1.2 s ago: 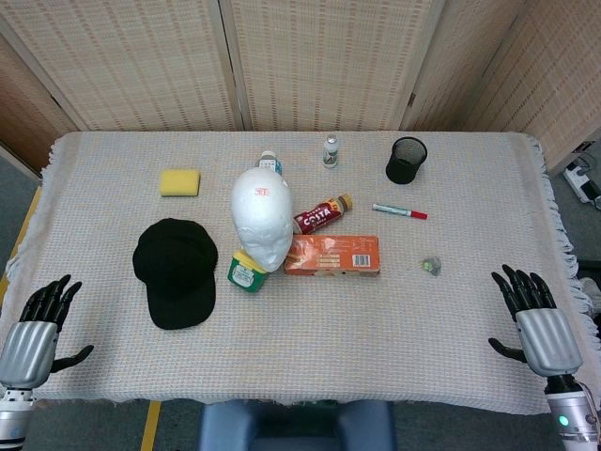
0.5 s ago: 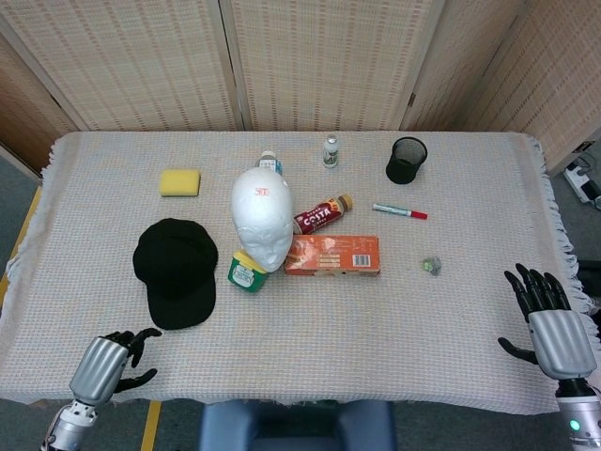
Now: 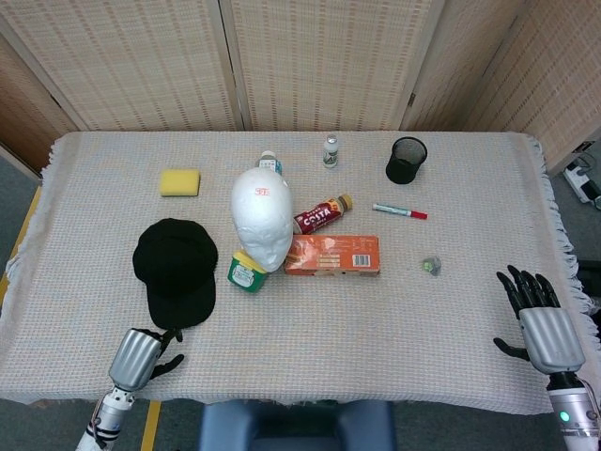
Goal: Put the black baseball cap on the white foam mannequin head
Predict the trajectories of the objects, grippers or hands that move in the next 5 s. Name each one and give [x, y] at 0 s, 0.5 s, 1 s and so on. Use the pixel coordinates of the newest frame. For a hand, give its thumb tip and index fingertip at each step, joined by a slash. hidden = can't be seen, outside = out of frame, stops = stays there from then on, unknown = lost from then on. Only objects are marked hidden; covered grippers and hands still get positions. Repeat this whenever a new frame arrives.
black baseball cap: [176, 272] [176, 272] [175, 271] [173, 268] [168, 257] [155, 238] [146, 193] [182, 159] [250, 182] [264, 216] [265, 223]
left robot hand: [182, 356]/[180, 339] [189, 340]/[189, 325] [188, 328]/[188, 312] [178, 320]/[178, 302] [164, 309]/[162, 291] [142, 287]/[136, 270] [135, 248]/[124, 232] [169, 225]/[158, 209] [224, 247]/[221, 231] [233, 273]/[233, 251] [230, 277]/[230, 248]
right robot hand: [494, 340]/[498, 273] [501, 339]/[507, 271] [503, 341]/[509, 272] [501, 345]/[504, 276] [497, 350]/[497, 281] [495, 354]/[493, 284] [495, 356]/[494, 285] [499, 354]/[499, 282] [505, 351]/[508, 278] stops

